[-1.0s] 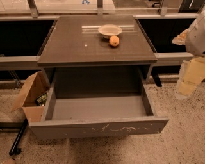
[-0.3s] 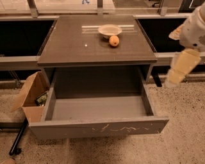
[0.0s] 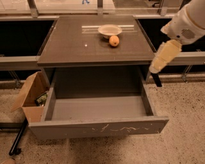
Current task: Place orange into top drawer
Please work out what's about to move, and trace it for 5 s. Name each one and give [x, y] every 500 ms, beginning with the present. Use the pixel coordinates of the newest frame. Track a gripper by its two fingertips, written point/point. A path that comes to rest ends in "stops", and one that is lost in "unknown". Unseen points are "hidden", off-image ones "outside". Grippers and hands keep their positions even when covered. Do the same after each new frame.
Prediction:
robot gripper with yellow fingers: [153, 70]/[162, 30] [142, 63]/[156, 29] [132, 58]/[146, 29] [122, 55]/[136, 30] [113, 51]/[125, 31] [110, 49]/[121, 33] [108, 46]/[116, 33] [108, 43]/[113, 34] [110, 42]/[112, 37] [111, 41]/[114, 34] [112, 45]/[116, 36]

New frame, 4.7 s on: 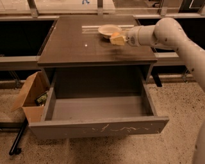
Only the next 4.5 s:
orange: [116, 38] [117, 43] [122, 52] [129, 63] [135, 73] [136, 89] [131, 93] [127, 94] [125, 95] [124, 95]
robot gripper with yellow fingers: [111, 40]/[114, 33] [113, 47]/[116, 38] [118, 56]/[122, 46] [125, 67]/[128, 57] [132, 78]/[135, 67] [133, 94]/[135, 83] [129, 98]/[131, 88] [125, 99]/[126, 89] [123, 99]/[123, 89] [122, 100]/[123, 89]

